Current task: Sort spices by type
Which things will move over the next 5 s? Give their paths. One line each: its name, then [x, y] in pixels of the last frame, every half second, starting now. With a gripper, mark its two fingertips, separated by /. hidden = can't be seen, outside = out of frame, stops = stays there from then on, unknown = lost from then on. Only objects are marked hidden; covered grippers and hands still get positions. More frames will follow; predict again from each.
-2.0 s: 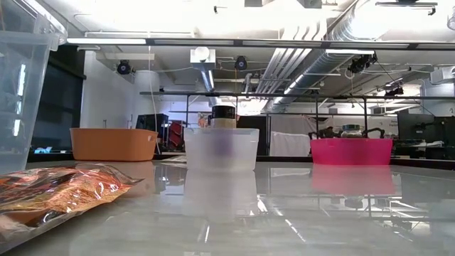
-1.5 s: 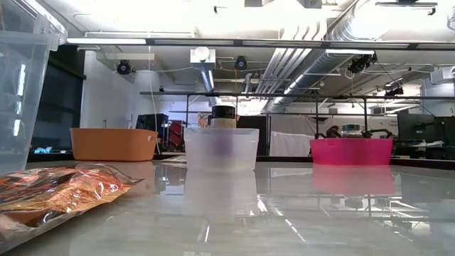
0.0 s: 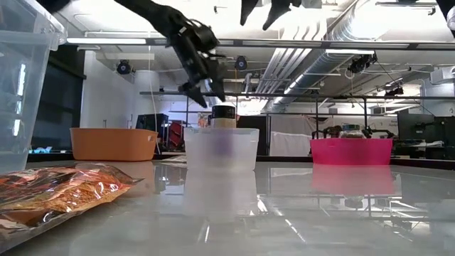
spice bag with green label: hidden hidden hidden hidden hidden hidden hidden hidden hidden [217, 95] [200, 56]
robot's left gripper: [207, 107]/[223, 101] [212, 111]/[229, 108] [211, 117]/[229, 112] [223, 92]/[240, 85] [217, 123]/[236, 118] [209, 114]/[228, 111] [204, 127]/[223, 123] [206, 133]/[225, 130] [208, 132]/[220, 131] [212, 109]/[222, 106] [202, 61]/[211, 51]
robot's right gripper: [243, 26]/[264, 30] [243, 29]/[263, 34] [242, 30]/[262, 34] [242, 30]/[261, 34] [242, 30]/[261, 35] [242, 30]/[261, 36] [242, 30]/[260, 36] [241, 30]/[260, 36] [241, 30]/[260, 36] [246, 32]/[264, 35] [285, 18]/[304, 19]

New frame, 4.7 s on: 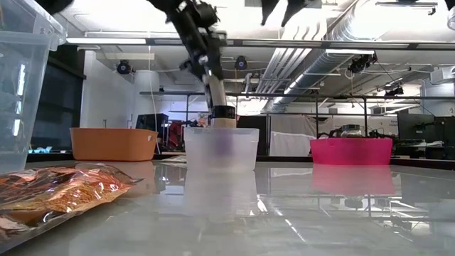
spice bag with green label: [217, 95] [188, 30] hidden hidden hidden hidden hidden hidden hidden hidden hidden
robot's left gripper: [211, 84]/[220, 80] [184, 26]/[192, 8] outside outside outside outside outside outside outside outside outside
robot's right gripper: [263, 26]/[281, 28] [286, 14]/[304, 16] outside/[292, 8] outside/[281, 13] [257, 9]/[277, 20] [258, 9]/[277, 20] [258, 9]/[277, 20] [257, 9]/[276, 20] [258, 7]/[276, 20] [258, 11]/[276, 21] [271, 14]/[282, 21]

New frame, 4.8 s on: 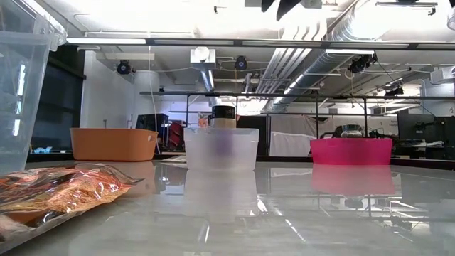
robot's left gripper: outside outside [193, 26]/[195, 10] [197, 22]/outside [189, 15]/outside [183, 23]/outside stops
robot's right gripper: [264, 14]/[277, 22] [278, 28]/[292, 34] outside/[281, 12] outside outside outside/[448, 11] outside outside outside outside outside

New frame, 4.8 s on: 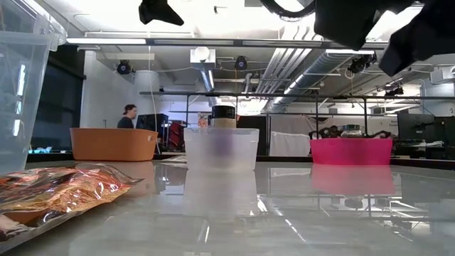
spice bag with green label: hidden [404, 63] [258, 30] [300, 81] [330, 107] [345, 123] [343, 128] [345, 135] [337, 138] hidden hidden
robot's left gripper: [183, 24]/outside [183, 23]/[185, 0] [182, 17]/outside [184, 20]/[183, 4] [190, 22]/[199, 7] [188, 25]/[196, 14] [188, 26]/[196, 14] [187, 27]/[195, 16] stops
robot's right gripper: outside outside/[448, 25] [273, 4]/[281, 22] [309, 84]/[319, 84] [333, 99]/[342, 101] [354, 115]/[364, 116] [348, 112]/[359, 115] [348, 121]/[360, 122] [345, 121]/[364, 122] [335, 111]/[353, 115] [309, 115]/[325, 119]

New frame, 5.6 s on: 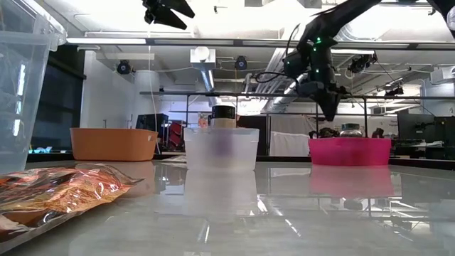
robot's left gripper: [187, 28]/[194, 17] [187, 28]/[194, 17] [187, 28]/[194, 17] [187, 28]/[194, 17] [187, 28]/[194, 17] [186, 29]/[194, 18] [188, 27]/[195, 16] [186, 29]/[194, 18] [185, 31]/[192, 21] [183, 34]/[190, 25] [184, 32]/[192, 22]
robot's right gripper: [331, 121]/[331, 121] [337, 127]/[337, 127] [343, 127]/[343, 127] [348, 126]/[348, 126] [351, 125]/[351, 125] [329, 115]/[329, 115] [330, 125]/[330, 125] [319, 127]/[329, 127] [322, 122]/[339, 123] [323, 136]/[343, 136] [322, 129]/[340, 128]

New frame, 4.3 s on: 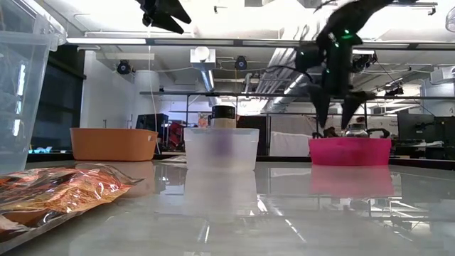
large clear plastic bin: hidden hidden hidden hidden hidden hidden hidden [431, 97] [421, 98] stops
robot's left gripper: [184, 33]/[190, 23] [183, 33]/[191, 24] [184, 32]/[192, 22] [182, 35]/[190, 26] [179, 38]/[187, 31] [179, 38]/[187, 31] [179, 38]/[187, 30] [181, 36]/[189, 28] [181, 36]/[189, 28] [180, 37]/[188, 29] [178, 40]/[187, 31]
robot's right gripper: [324, 128]/[343, 129] [320, 128]/[339, 127] [316, 122]/[333, 121] [402, 59]/[419, 64] outside outside outside outside [411, 91]/[411, 91] [311, 37]/[311, 37] [310, 111]/[320, 110]

